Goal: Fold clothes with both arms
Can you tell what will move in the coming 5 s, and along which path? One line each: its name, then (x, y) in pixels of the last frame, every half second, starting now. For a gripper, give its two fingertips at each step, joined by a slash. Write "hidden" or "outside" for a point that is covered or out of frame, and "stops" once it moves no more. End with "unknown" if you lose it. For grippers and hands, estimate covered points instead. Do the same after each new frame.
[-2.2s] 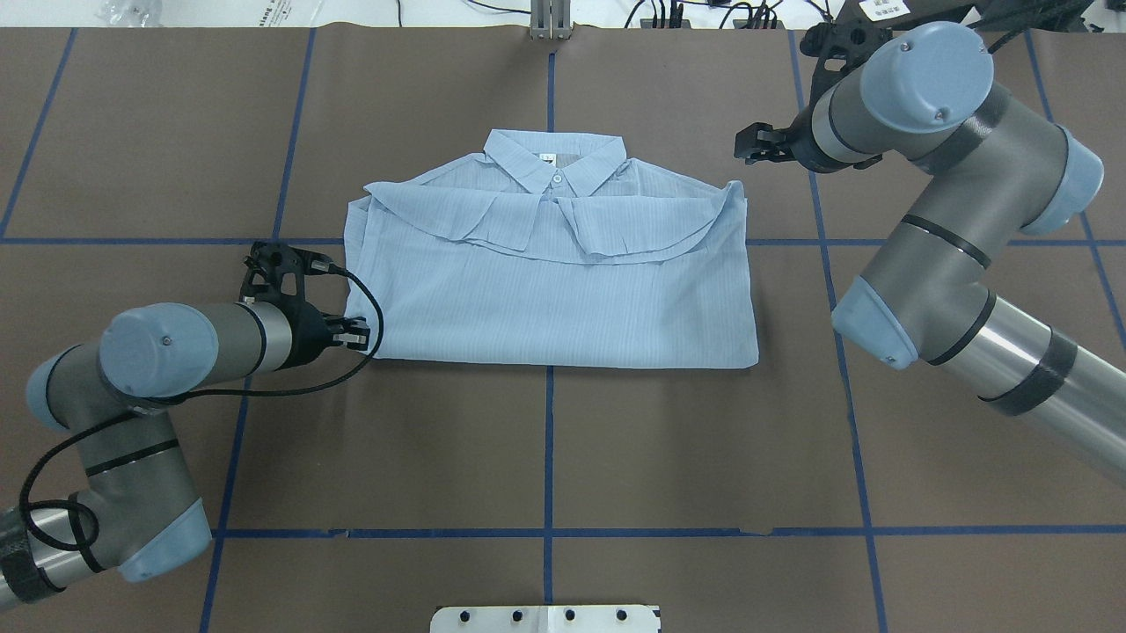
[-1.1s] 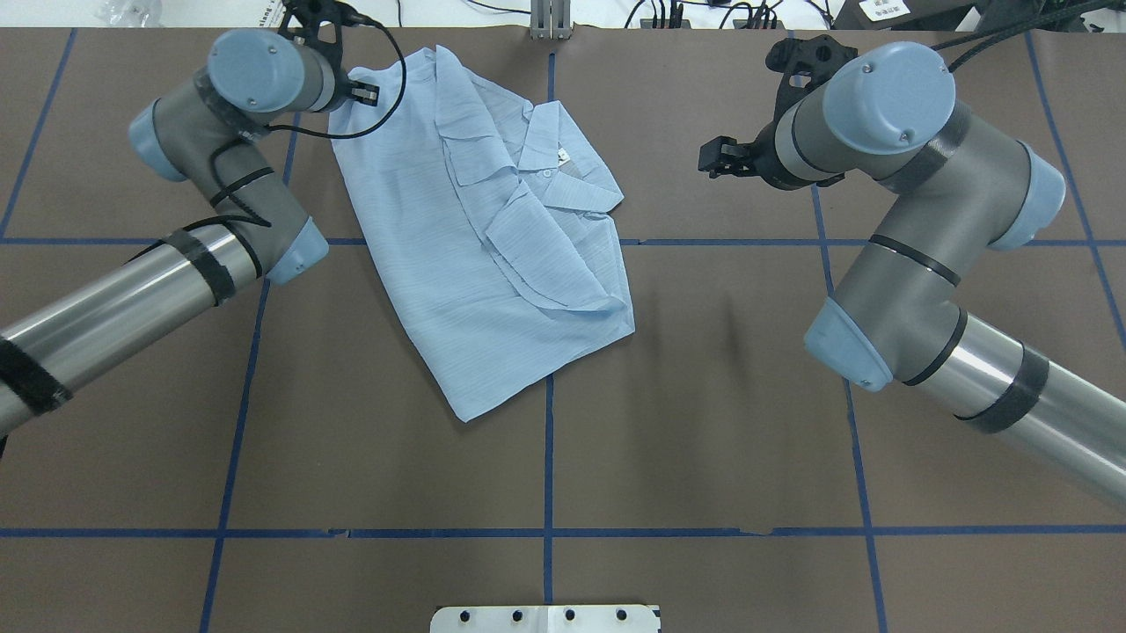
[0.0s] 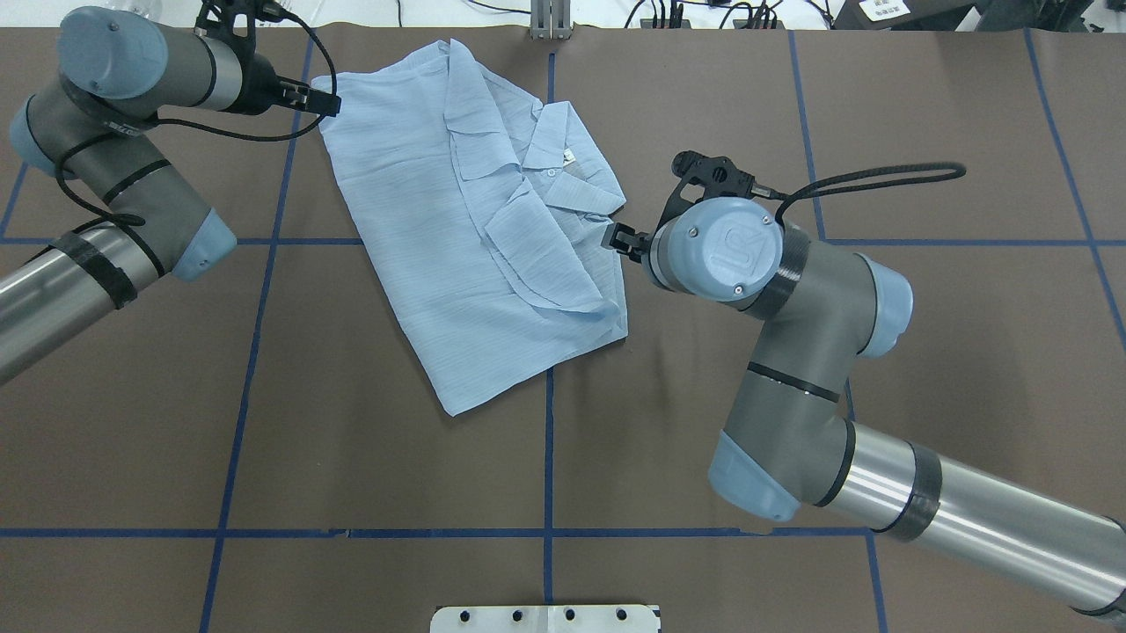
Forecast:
robot's left gripper: (284, 89)/(338, 107) (283, 94)/(337, 112) (281, 99)/(335, 116) (275, 104)/(329, 121) stops
robot's right gripper: (621, 257)/(683, 281) (592, 306)/(655, 324) (574, 315)/(640, 302) (574, 317)/(622, 282) (577, 313)/(608, 287) (579, 292)/(579, 292) (606, 298)/(606, 298) (653, 345)/(654, 345) (611, 338)/(655, 339) (587, 313)/(647, 332) (604, 327)/(653, 359)

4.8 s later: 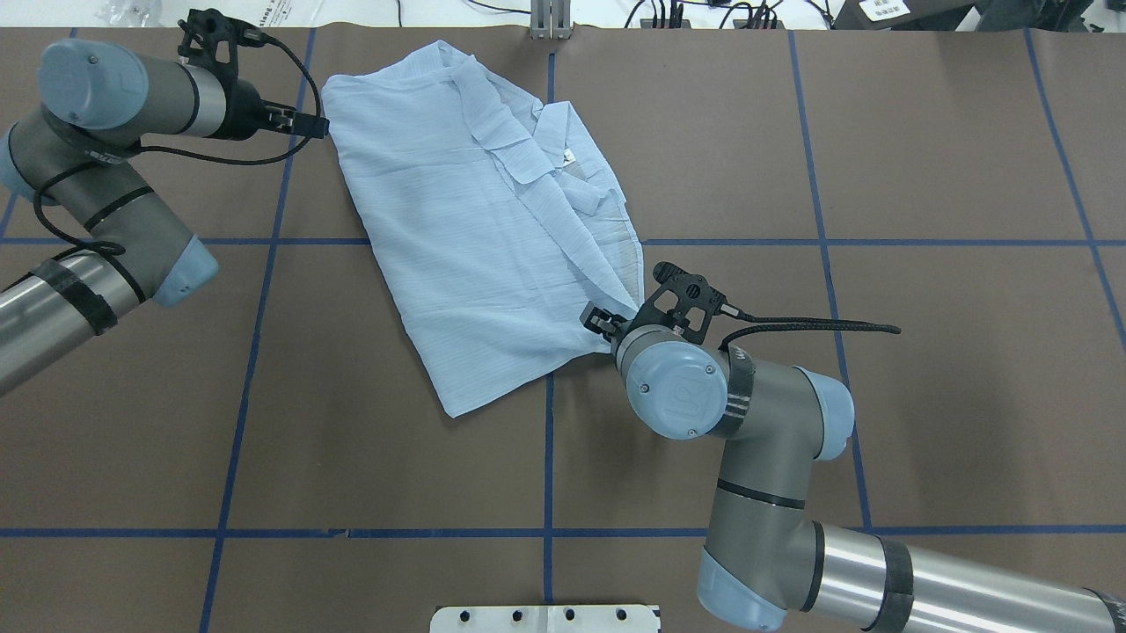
light blue shirt: (484, 229) (484, 229) (484, 229) (484, 229) (484, 229) (484, 229) (495, 265) (502, 288) stops
robot's left gripper: (273, 113)/(327, 128) (274, 113)/(327, 128) (273, 114)/(327, 129) (271, 118)/(324, 132) (271, 120)/(325, 135) (290, 136)/(344, 147) (292, 151)/(345, 162) stops
robot's right gripper: (602, 319)/(653, 350) (596, 330)/(641, 361) (575, 324)/(619, 356) (578, 328)/(603, 346) (588, 332)/(589, 332) (584, 323)/(585, 324) (574, 380)/(575, 381) (572, 420)/(572, 420) (579, 391)/(625, 409) (587, 338)/(662, 346) (551, 301)/(619, 296)

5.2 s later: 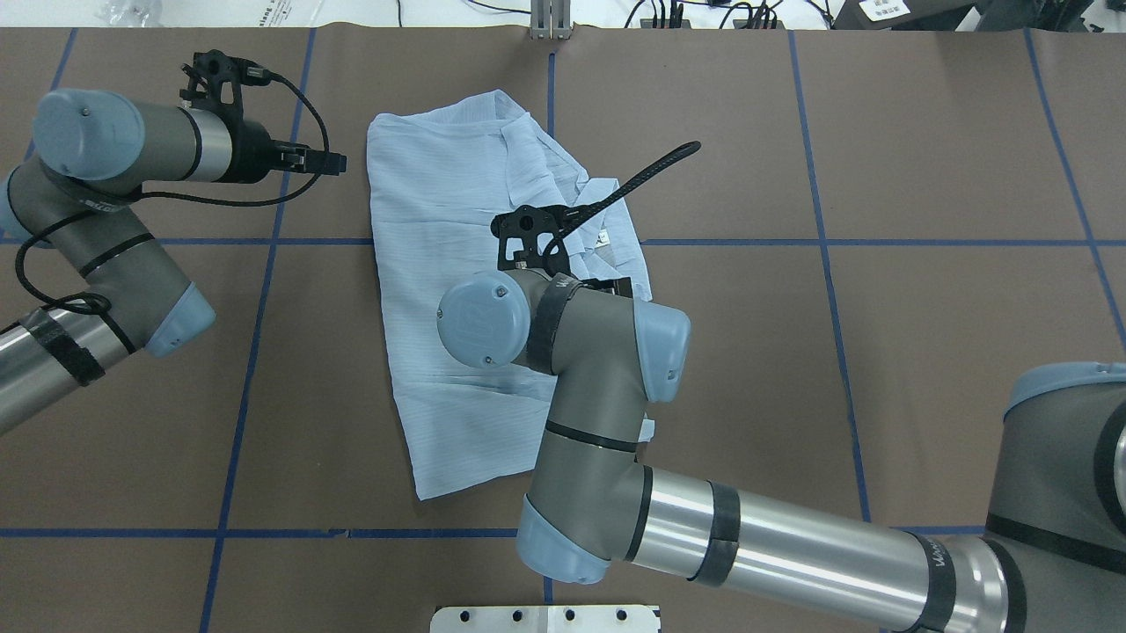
robot's left gripper: (292, 153)/(345, 164) (292, 153)/(345, 164) (294, 153)/(346, 164) (294, 153)/(346, 164) (293, 154)/(346, 164) (293, 154)/(345, 165) (294, 155)/(346, 166) (303, 173)/(356, 179) (311, 299)/(362, 298) (353, 395)/(413, 383) (402, 465)/(463, 450)
robot's right gripper: (548, 299)/(612, 290) (550, 282)/(607, 270) (559, 265)/(614, 251) (555, 254)/(610, 239) (619, 214)/(673, 196) (653, 181)/(710, 161) (559, 191)/(621, 185) (556, 216)/(621, 214) (601, 229)/(674, 238) (607, 232)/(680, 247) (613, 237)/(685, 252)

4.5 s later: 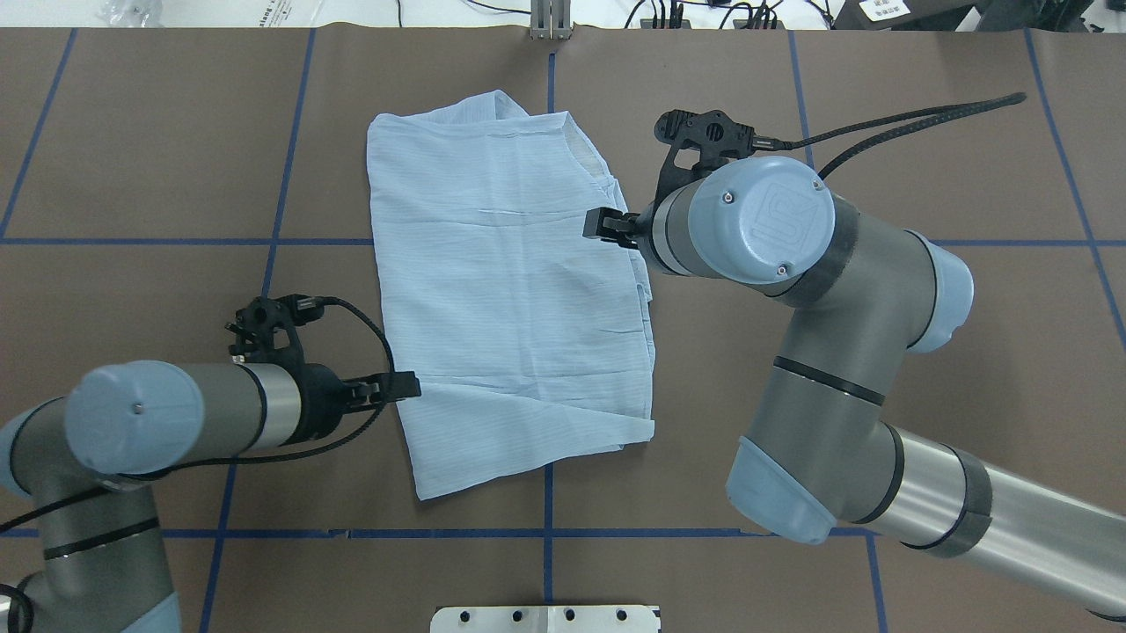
robot's left gripper: (358, 401)/(419, 388) (403, 467)/(464, 453) (409, 476)/(458, 465) (413, 476)/(453, 467) (433, 471)/(434, 471) (436, 467)/(437, 467) stops
robot's right gripper: (607, 232)/(680, 247) (612, 237)/(685, 252) (610, 240)/(682, 255) (610, 242)/(682, 257) (613, 248)/(685, 263) (618, 283)/(685, 310) (602, 374)/(657, 411) (600, 415)/(650, 458) (595, 416)/(642, 458) (580, 412)/(622, 451) (589, 419)/(595, 425)

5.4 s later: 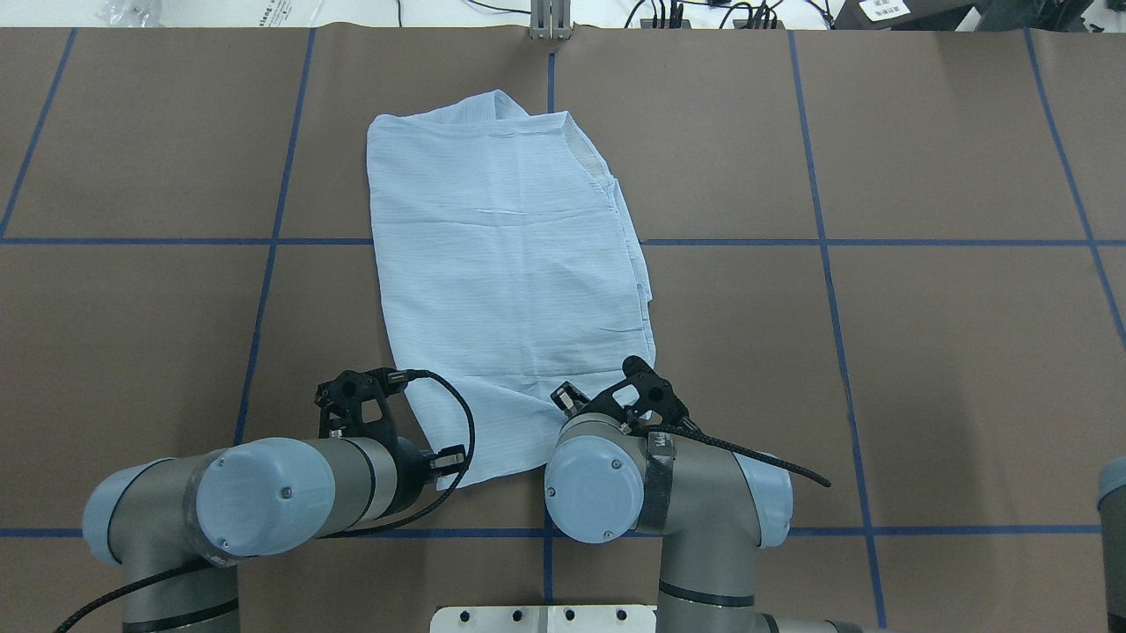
light blue shirt: (507, 290) (520, 324) (534, 359) (533, 359) (527, 337) (523, 324) stops
robot's left gripper: (445, 463)/(446, 463) (460, 461)/(460, 461) (475, 481)/(476, 481) (464, 442)/(464, 442) (415, 298)/(415, 298) (396, 254)/(396, 254) (380, 246)/(394, 245) (335, 227)/(397, 232) (214, 206)/(277, 229) outside/(26, 210) outside
robot's right gripper: (592, 415)/(593, 416) (600, 393)/(600, 394) (638, 441)/(639, 442) (617, 409)/(618, 410) (581, 294)/(582, 295) (547, 229)/(548, 229) (541, 195)/(569, 210) (533, 165)/(595, 193) (646, 129)/(716, 139) (906, 93)/(979, 81) outside

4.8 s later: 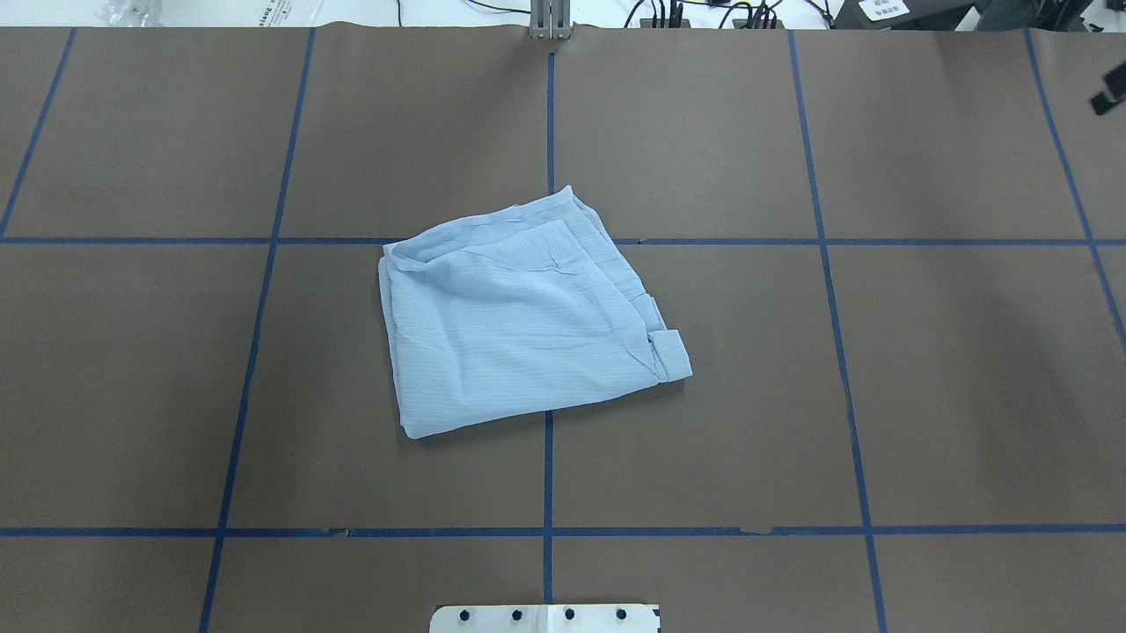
robot's right gripper: (1095, 118)/outside outside outside outside outside outside outside stops

